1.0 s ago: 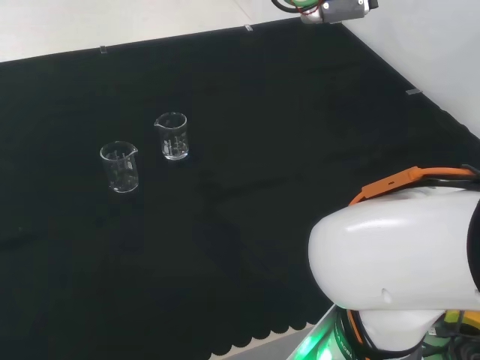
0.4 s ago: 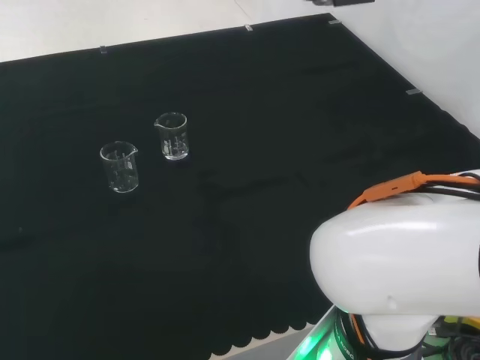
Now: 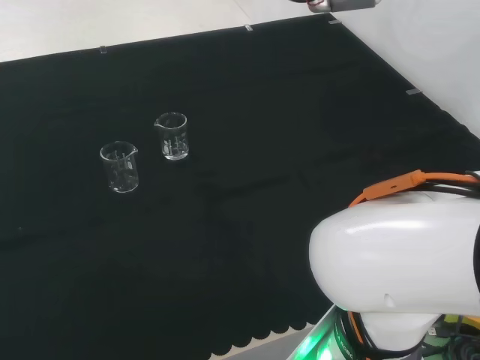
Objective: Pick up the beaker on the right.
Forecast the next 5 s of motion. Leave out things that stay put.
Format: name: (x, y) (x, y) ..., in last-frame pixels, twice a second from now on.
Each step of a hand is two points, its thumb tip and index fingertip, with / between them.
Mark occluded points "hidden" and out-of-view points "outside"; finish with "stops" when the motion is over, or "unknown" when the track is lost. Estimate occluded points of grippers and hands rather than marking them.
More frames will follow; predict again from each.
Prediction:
black and white robot hand: outside outside outside outside (212, 65)/(222, 26) (206, 75)/(213, 36) (202, 87)/(205, 49) (190, 104)/(189, 69) (186, 116)/(184, 83) (184, 124)/(182, 91) (183, 131)/(181, 96)

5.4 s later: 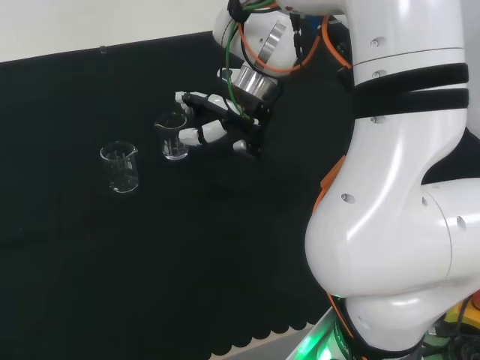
black and white robot hand: (182, 136)/(180, 101) (179, 138)/(177, 106) (176, 141)/(172, 110) (172, 141)/(168, 111) (171, 139)/(167, 112) (169, 136)/(166, 111) (168, 136)/(166, 111) (165, 138)/(163, 111) (162, 142)/(161, 114) (161, 145)/(162, 121) (159, 139)/(165, 119)

